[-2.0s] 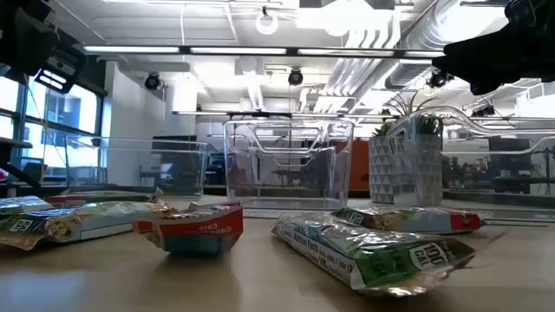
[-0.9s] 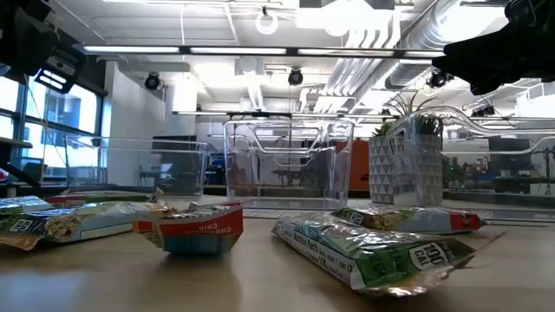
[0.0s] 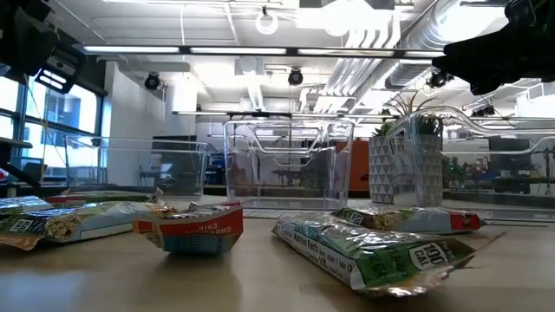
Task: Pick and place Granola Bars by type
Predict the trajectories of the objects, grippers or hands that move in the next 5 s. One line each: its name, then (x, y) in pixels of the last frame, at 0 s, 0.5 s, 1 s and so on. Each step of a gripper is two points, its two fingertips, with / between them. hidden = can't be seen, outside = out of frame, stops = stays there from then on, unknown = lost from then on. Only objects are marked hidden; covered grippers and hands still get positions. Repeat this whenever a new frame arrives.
robot's left gripper: outside outside (39, 6)/outside (79, 14)/outside (100, 46)/(62, 8) (103, 57)/(69, 21) (116, 66)/(91, 33) (107, 67)/(78, 31) (122, 73)/(101, 41) (126, 92)/(109, 63) (127, 80)/(107, 49)
robot's right gripper: (444, 50)/(435, 60) (444, 50)/(435, 60) (444, 50)/(435, 60) (444, 50)/(435, 60) (443, 45)/(435, 56) (444, 39)/(435, 53) (440, 46)/(434, 59) (443, 44)/(435, 57) (452, 33)/(439, 49) (462, 21)/(444, 44) (447, 29)/(436, 49)

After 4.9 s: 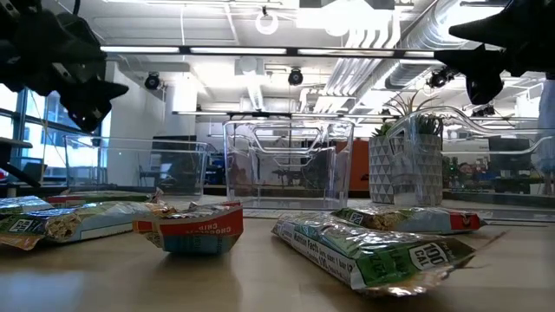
robot's left gripper: (125, 91)/(105, 60) (140, 24)/outside (160, 22)/outside (171, 41)/(149, 4) (171, 40)/(149, 3) (171, 41)/(150, 2) (171, 41)/(150, 3) (176, 30)/outside (179, 35)/outside (187, 49)/(179, 15) (188, 70)/(184, 47)
robot's right gripper: (448, 31)/(437, 52) outside outside outside outside outside outside/(547, 33) (324, 57)/(322, 56) (306, 161)/(304, 158) (286, 85)/(286, 84) (302, 7)/(302, 10)

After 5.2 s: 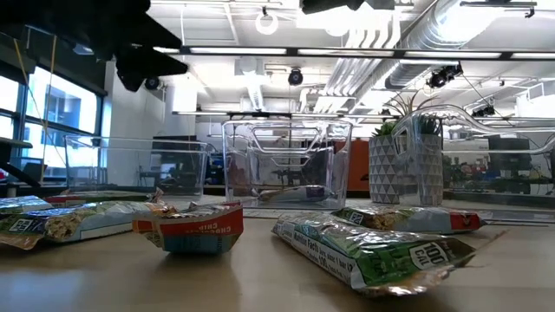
red and blue granola bar: (102, 200) (102, 200) (102, 200) (102, 200) (102, 200) (101, 197) (121, 164) (166, 98) (194, 44) (199, 33) (204, 22)
robot's left gripper: (187, 66)/(181, 43) (139, 111)/(130, 101) (125, 182)/(124, 184) (118, 180)/(115, 184) (126, 187)/(116, 195) (112, 205)/(103, 215) (136, 166)/(133, 166) (187, 92)/(184, 88) (207, 50)/(204, 42) (226, 24)/(222, 13) (228, 8)/outside
robot's right gripper: (302, 7)/(302, 11) (302, 8)/(302, 12) (306, 11)/(305, 15) (306, 12)/(306, 16) (306, 12)/(306, 16) (306, 13)/(306, 17) (303, 13)/(303, 16) (278, 29)/(272, 28) (249, 28)/(240, 19) (237, 5)/outside outside

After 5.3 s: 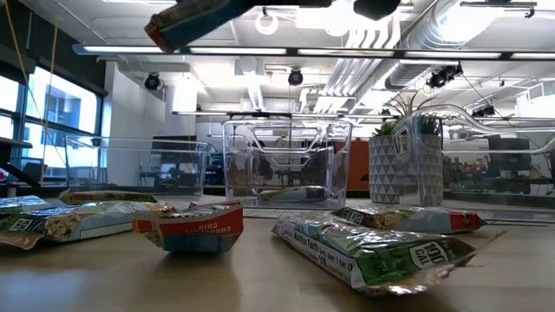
red and blue granola bar: (206, 16) (245, 52) (368, 42) (465, 124) (515, 192) (515, 199) stops
green granola bar: (108, 197) (108, 197) (108, 197) (108, 197) (108, 197) (108, 197) (108, 197) (108, 197) (108, 197) (119, 179) (130, 160)
robot's left gripper: (231, 8)/outside (239, 26)/outside (227, 39)/(211, 10) (198, 66)/(186, 44) (193, 69)/(182, 46) (116, 88)/(105, 74) (97, 82)/(95, 70) (103, 154)/(102, 148) (100, 185)/(98, 187) (97, 200)/(97, 204) (117, 167)/(117, 167)
robot's right gripper: outside (268, 33)/(265, 31) (394, 9)/(391, 7) (497, 118)/(495, 115) (495, 149)/(491, 144) (378, 12)/(376, 18) outside outside outside outside/(284, 5) outside

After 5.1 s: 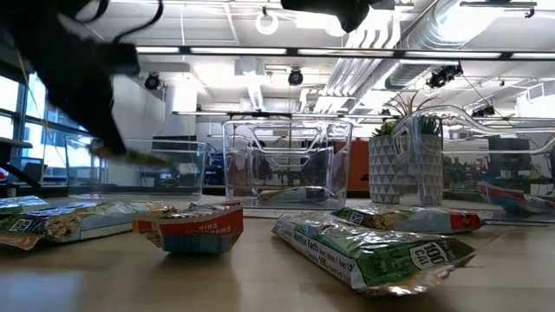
green granola bar: (132, 157) (146, 63) (94, 188) stops
robot's left gripper: (126, 147)/(126, 146) (141, 61)/(144, 61) (118, 147)/(123, 149) (142, 116)/(147, 116) (96, 62)/(96, 55) (2, 111)/outside outside outside outside outside outside
robot's right gripper: outside outside outside outside outside/(279, 4) outside/(279, 5) outside/(279, 6) outside/(280, 7) outside/(281, 10) stops

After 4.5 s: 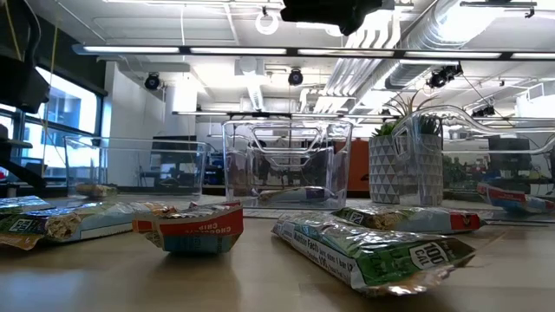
green granola bar: hidden hidden (15, 169) (69, 161) (122, 154) (160, 154) (153, 176) (153, 186) (156, 190) stops
robot's left gripper: outside outside outside (145, 90)/(141, 92) (162, 110)/(165, 114) (175, 152)/(179, 154) (173, 178)/(177, 180) (176, 178)/(180, 180) (169, 144)/(173, 143) (169, 72)/(165, 51) (75, 73)/(50, 44)

